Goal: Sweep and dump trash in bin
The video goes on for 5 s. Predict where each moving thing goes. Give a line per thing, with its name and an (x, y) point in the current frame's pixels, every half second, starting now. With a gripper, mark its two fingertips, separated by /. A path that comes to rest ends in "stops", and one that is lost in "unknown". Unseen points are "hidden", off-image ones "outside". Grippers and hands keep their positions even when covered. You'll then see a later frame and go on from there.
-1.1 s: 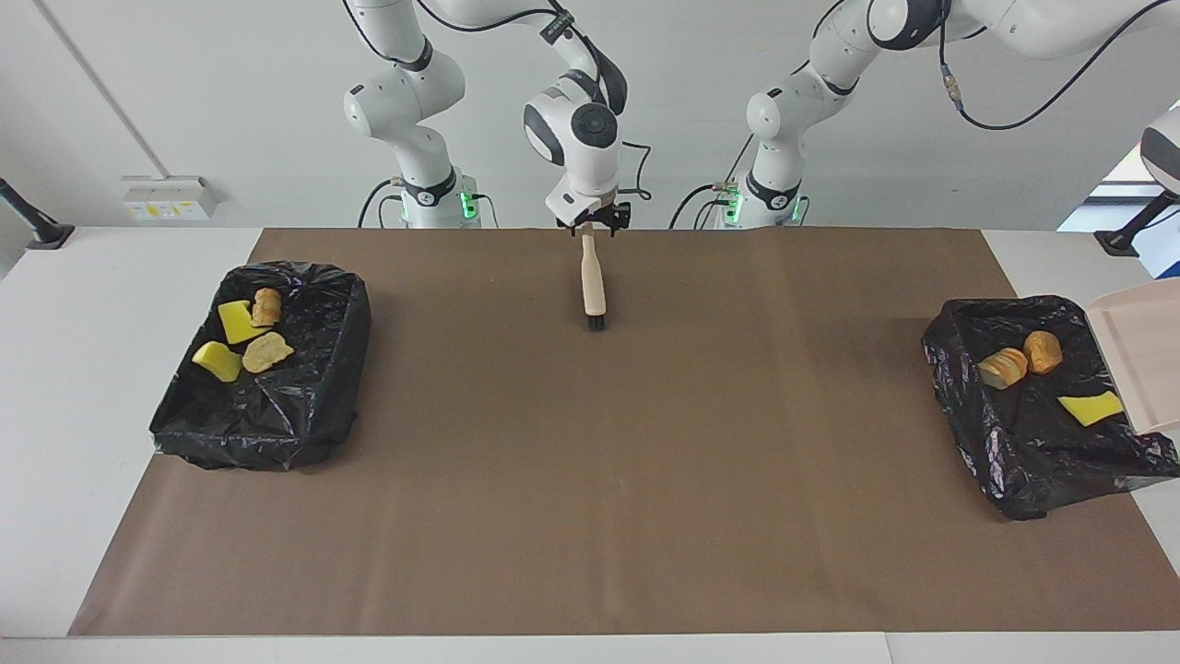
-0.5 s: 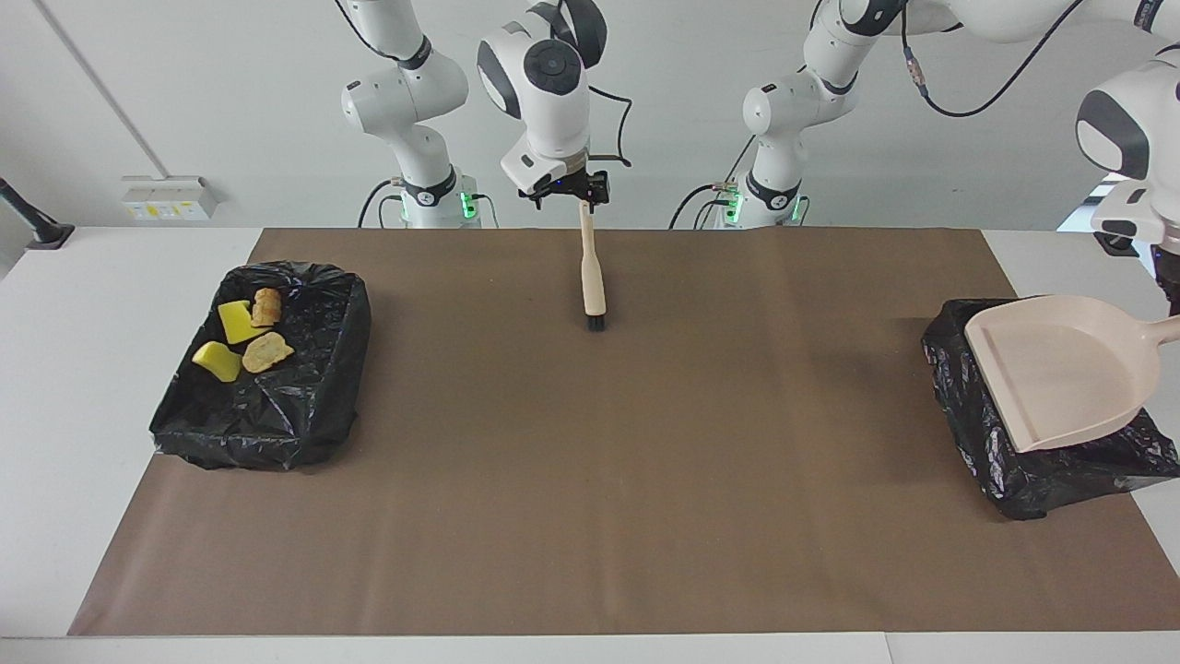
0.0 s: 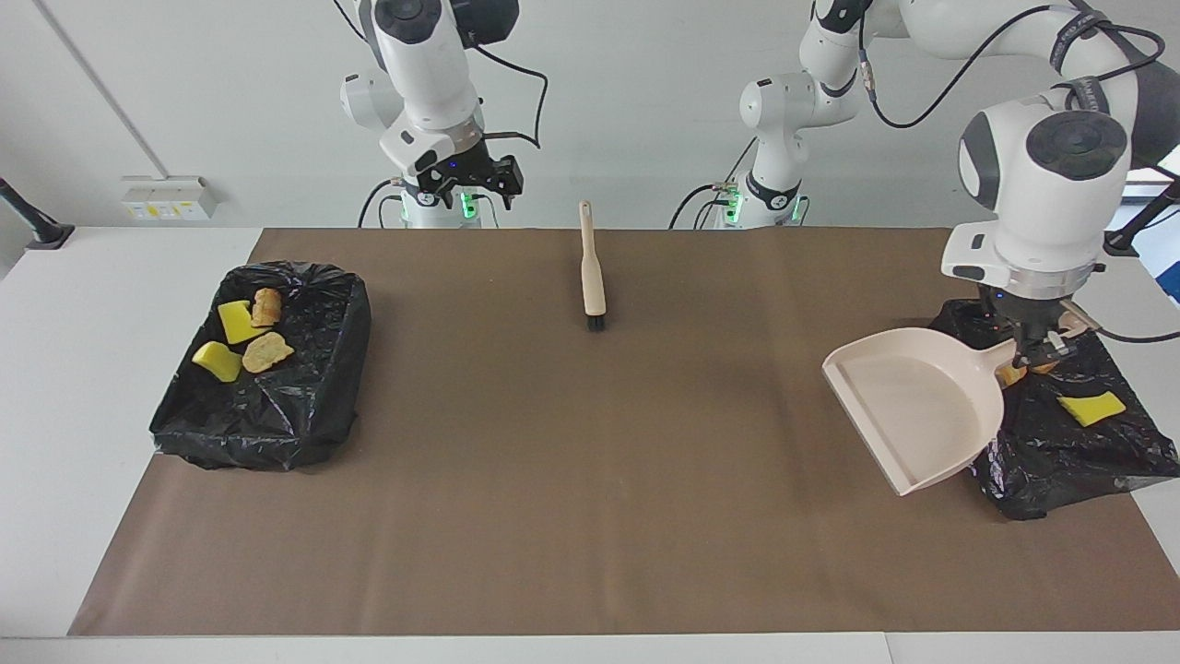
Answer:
pale pink dustpan: (918, 402) (765, 435) (656, 444) (604, 450) (591, 453) stops
robot's left gripper: (1007, 345)/(1022, 362) (821, 360)/(839, 372) (668, 360)/(687, 365) (584, 379)/(602, 381) (583, 385)/(601, 386) (609, 377)/(661, 379) (720, 283)/(779, 287) (783, 203)/(849, 209) (826, 189)/(895, 195) stops
robot's right gripper: (453, 205)/(507, 206) (386, 209)/(444, 210) (347, 204)/(409, 206) (315, 213)/(382, 216) (271, 219)/(338, 221) (267, 220)/(333, 222) (262, 218)/(327, 221) (261, 206)/(327, 206) stops

